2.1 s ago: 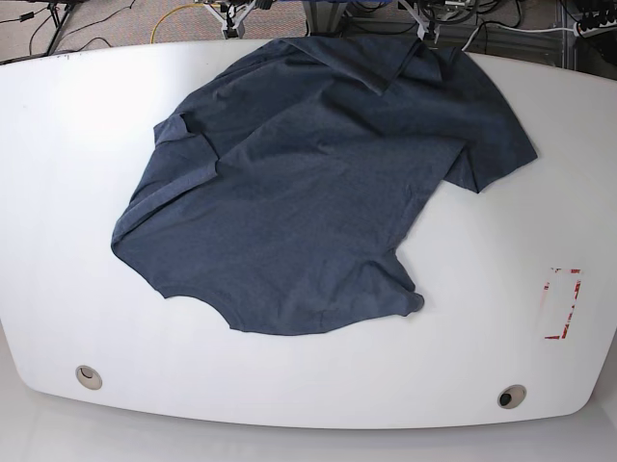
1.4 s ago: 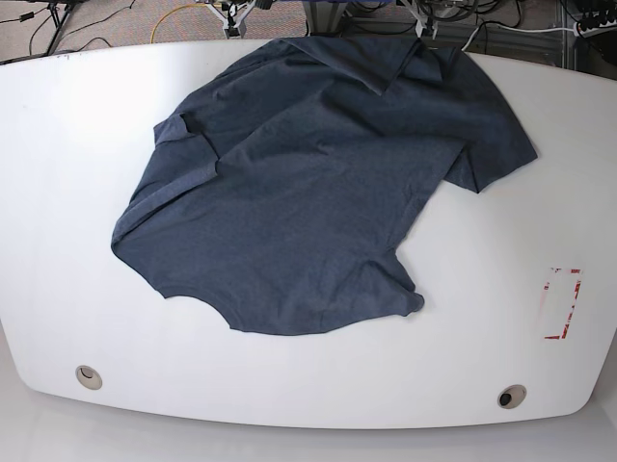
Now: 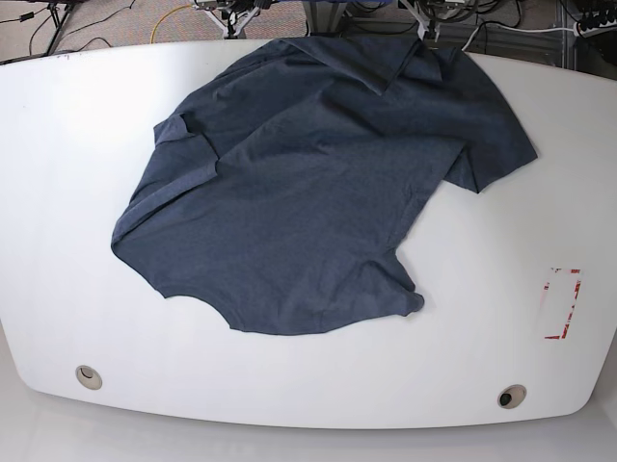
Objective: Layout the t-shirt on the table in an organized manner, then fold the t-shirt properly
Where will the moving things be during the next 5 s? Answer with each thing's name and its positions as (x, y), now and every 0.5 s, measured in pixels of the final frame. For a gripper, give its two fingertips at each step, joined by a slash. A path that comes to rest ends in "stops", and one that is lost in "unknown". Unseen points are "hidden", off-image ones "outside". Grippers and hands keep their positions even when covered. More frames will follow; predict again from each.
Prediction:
robot's left gripper: (423, 8)/(407, 6) (431, 0)/outside (448, 4)/(431, 1) outside outside (516, 26)/(495, 21) (531, 59)/(509, 55) (547, 90)/(500, 84) (552, 118)/(505, 115) (560, 132)/(514, 131) (558, 132)/(512, 131)
robot's right gripper: (254, 12)/(251, 12) outside outside outside outside (229, 1)/(226, 1) (217, 55)/(213, 55) (224, 105)/(199, 108) (217, 163)/(191, 166) (189, 227)/(151, 229) (176, 267)/(135, 265)

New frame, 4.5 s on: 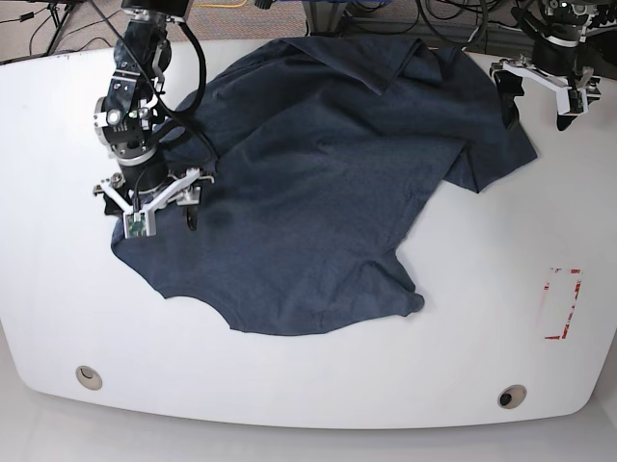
robot's left gripper: (560, 132)/(514, 131) (558, 132)/(512, 131) (558, 132)/(511, 131) (558, 132)/(512, 131) (561, 132)/(514, 131) (595, 139)/(554, 148) (585, 148)/(546, 157) (559, 148)/(522, 156) (537, 160)/(497, 163) (514, 161)/(511, 161) (515, 174)/(514, 174)
robot's right gripper: (189, 227)/(151, 229) (176, 267)/(135, 265) (148, 288)/(112, 280) (156, 281)/(123, 273) (178, 285)/(144, 279) (169, 279)/(164, 278) (169, 277)/(167, 276) stops

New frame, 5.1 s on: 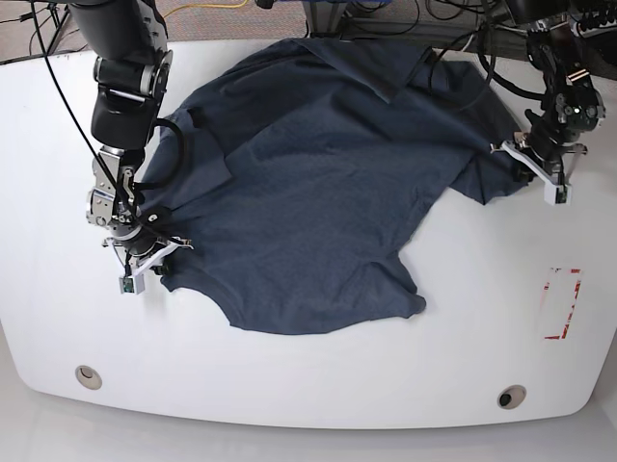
dark blue t-shirt: (317, 182) (327, 212) (337, 242) (346, 279) (348, 348) (347, 357) (343, 325) (340, 294) (348, 248) (353, 213) (351, 204)
robot's left gripper: (522, 184)/(520, 184) (560, 249)/(558, 249) (580, 291)/(579, 292) (594, 330)/(592, 331) outside/(615, 401) outside outside (602, 337)/(600, 337) (596, 232)/(594, 232) (588, 188)/(586, 188) (580, 174)/(578, 174)
robot's right gripper: (169, 274)/(167, 274) (148, 298)/(147, 298) (120, 311)/(119, 311) (102, 347)/(100, 347) (82, 406)/(80, 406) outside/(38, 460) (56, 434)/(54, 434) (86, 320)/(84, 321) (123, 229)/(121, 230) (145, 186)/(143, 186) (152, 173)/(150, 174)

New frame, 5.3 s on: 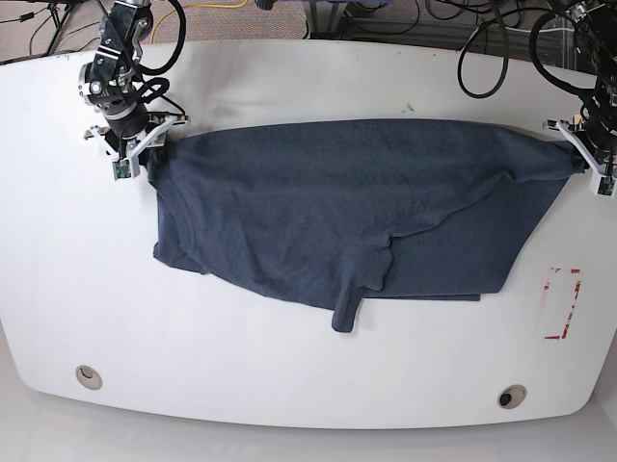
robot's right gripper: (162, 162)/(144, 164) (174, 161)/(144, 163) (169, 204)/(136, 206) (184, 252)/(146, 250) (213, 275)/(178, 275) (227, 267)/(193, 268) (231, 259)/(196, 260) (254, 249)/(219, 256) (255, 251)/(224, 257) (253, 262)/(221, 268) (252, 263)/(220, 269)

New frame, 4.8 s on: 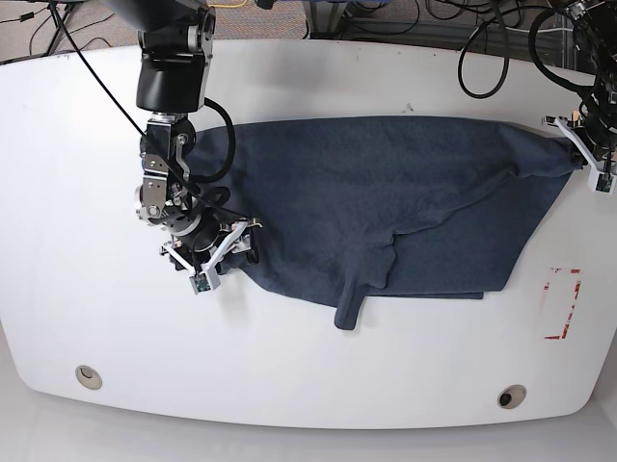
dark blue t-shirt: (354, 200) (354, 200) (347, 212) (340, 224) (333, 236) (337, 311) (354, 379) (359, 411) (343, 363) (331, 280) (342, 227)
robot's left gripper: (578, 167)/(576, 167) (576, 162)/(574, 161) (576, 165)/(575, 165) (583, 205)/(581, 205) (580, 276)/(578, 276) outside outside outside (613, 430)/(611, 430) (580, 292)/(578, 292) (588, 195)/(586, 194)
robot's right gripper: (252, 264)/(220, 271) (238, 261)/(218, 264) (228, 260)/(227, 260) (213, 273)/(212, 274) (181, 325)/(179, 325) (138, 402)/(136, 402) outside outside (74, 419)/(73, 420) (110, 268)/(109, 268) (138, 199)/(137, 199)

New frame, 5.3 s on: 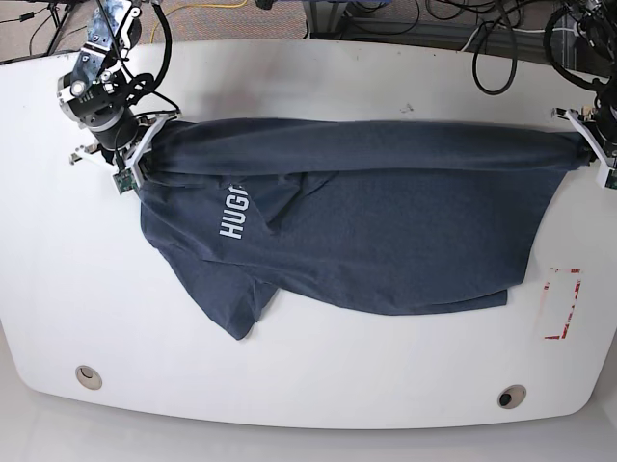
dark blue t-shirt: (344, 211) (346, 197) (348, 185) (348, 179) (348, 173) stops
robot's left gripper: (584, 165)/(583, 165) (582, 150)/(580, 150) (579, 134)/(578, 134) (579, 133)/(577, 132) (600, 134)/(561, 124) (609, 173)/(569, 164) (610, 239)/(570, 234) (590, 274)/(553, 273) (595, 277)/(558, 276) (582, 272)/(547, 272) (559, 285)/(526, 290)
robot's right gripper: (145, 174)/(144, 175) (155, 141)/(154, 142) (163, 115)/(162, 115) (163, 102)/(162, 102) (177, 84)/(144, 97) (173, 127)/(138, 139) (171, 180)/(137, 189) (169, 218)/(138, 222) (161, 209)/(132, 211) (187, 213)/(159, 214) (189, 211)/(188, 211)

